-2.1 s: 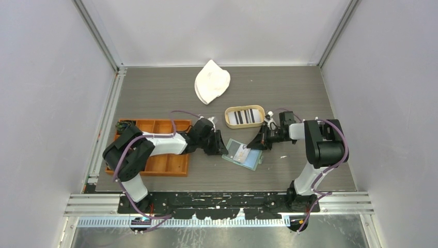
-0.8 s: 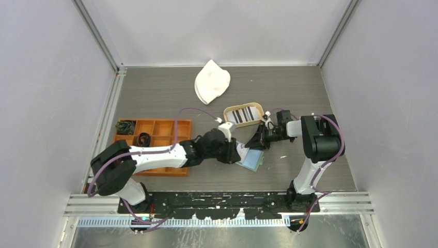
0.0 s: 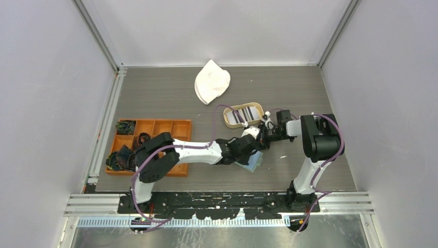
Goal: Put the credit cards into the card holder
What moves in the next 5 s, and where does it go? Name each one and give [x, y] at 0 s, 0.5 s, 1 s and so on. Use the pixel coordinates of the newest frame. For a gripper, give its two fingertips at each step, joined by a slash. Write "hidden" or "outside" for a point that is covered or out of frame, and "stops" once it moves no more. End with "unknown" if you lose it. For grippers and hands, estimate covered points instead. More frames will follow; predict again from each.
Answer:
robot's left gripper: [246, 157]/[248, 158] [241, 153]/[246, 156] [240, 157]/[245, 161] [222, 145]/[227, 146] [220, 142]/[223, 142] [224, 144]/[226, 144] [227, 147]/[228, 147] [218, 152]/[220, 153] [210, 141]/[216, 143] [204, 137]/[220, 143] [208, 133]/[223, 139]
robot's right gripper: [245, 146]/[246, 147] [243, 143]/[247, 147] [244, 140]/[249, 144] [250, 137]/[253, 136] [243, 154]/[243, 154] [242, 154]/[242, 154] [242, 147]/[242, 147] [247, 143]/[247, 142] [248, 133]/[253, 125] [238, 108]/[252, 97] [248, 111]/[261, 106]

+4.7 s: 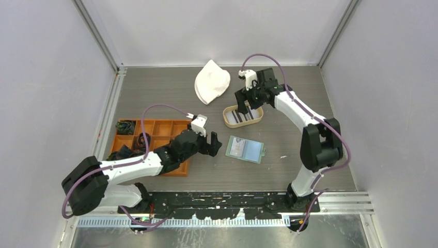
oval beige card tray: [243, 114] [237, 117] [232, 119] [225, 122] [220, 124] stops
black credit card: [237, 116] [231, 118] [226, 120] [219, 122] [214, 124] stops
black credit card: [239, 116] [233, 118] [228, 120] [221, 122] [216, 124] stops
robot's left gripper: [206, 136]/[221, 143] [210, 133]/[223, 138] [214, 135]/[225, 139] [213, 125]/[224, 126] [211, 120]/[223, 119] [207, 124]/[220, 122] [212, 123]/[223, 121] [220, 125]/[228, 122] [223, 127]/[231, 124] [224, 127]/[231, 124] [220, 127]/[226, 123]
robot's right gripper: [239, 110]/[253, 102] [253, 108]/[264, 104] [252, 112]/[256, 111] [239, 120]/[243, 120] [235, 122]/[239, 121] stops

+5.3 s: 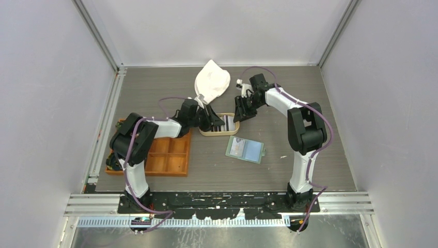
robot's left gripper: [218, 126]/[224, 123] [216, 126]/[219, 124] [213, 126]/[214, 126] [210, 123]/[211, 123] [211, 119]/[211, 119] [211, 119]/[211, 119] [214, 121]/[214, 122] stops
robot's right gripper: [234, 122]/[239, 121] [234, 122]/[239, 121] [233, 122]/[240, 121] [235, 120]/[245, 117] [222, 115]/[229, 108] [217, 112]/[224, 107] [216, 111]/[223, 107] [211, 116]/[218, 114] [214, 115]/[217, 114] stops

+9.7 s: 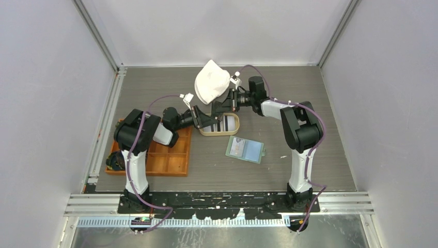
black credit card: [217, 112] [220, 118] stops
robot's left gripper: [216, 121]/[217, 120] [210, 116]/[212, 116] [208, 111]/[213, 117] [211, 113]/[214, 118] [213, 114]/[215, 118] [216, 116]/[216, 117] [216, 116]/[217, 117] [217, 116]/[217, 117] [217, 116]/[217, 117] [214, 114]/[214, 114] [211, 113]/[211, 113]
robot's right gripper: [216, 111]/[216, 111] [220, 118]/[220, 118] [221, 119]/[221, 119] [222, 123]/[222, 123] [221, 120]/[221, 120] stops

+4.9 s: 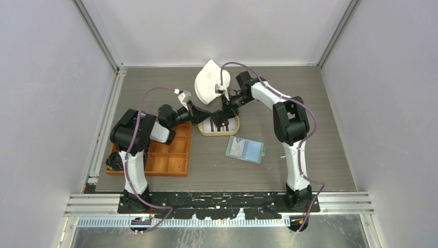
black credit card: [221, 119] [223, 118] [225, 118] [228, 117] [231, 114] [230, 109] [230, 108] [231, 107] [233, 105] [236, 105] [236, 116]
black credit card: [216, 119] [216, 117] [215, 116] [215, 115] [215, 115] [214, 118] [214, 118] [216, 117] [222, 119] [227, 121] [228, 121]
robot's left gripper: [211, 113]/[211, 113] [211, 113]/[211, 113] [208, 112]/[208, 112] [208, 111]/[208, 111] [207, 108]/[207, 108] [207, 114]/[207, 114] [207, 114]/[208, 114] [209, 111]/[209, 111] [219, 112]/[219, 112] [219, 115]/[222, 114] [208, 107]/[213, 108]
robot's right gripper: [220, 120]/[220, 119] [220, 119]/[220, 119] [225, 120]/[224, 118] [228, 120]/[228, 120] [230, 117]/[230, 117] [229, 111]/[229, 111] [229, 111]/[229, 111] [229, 110]/[229, 110] [234, 106]/[234, 106] [234, 107]/[234, 107] [236, 110]/[236, 110]

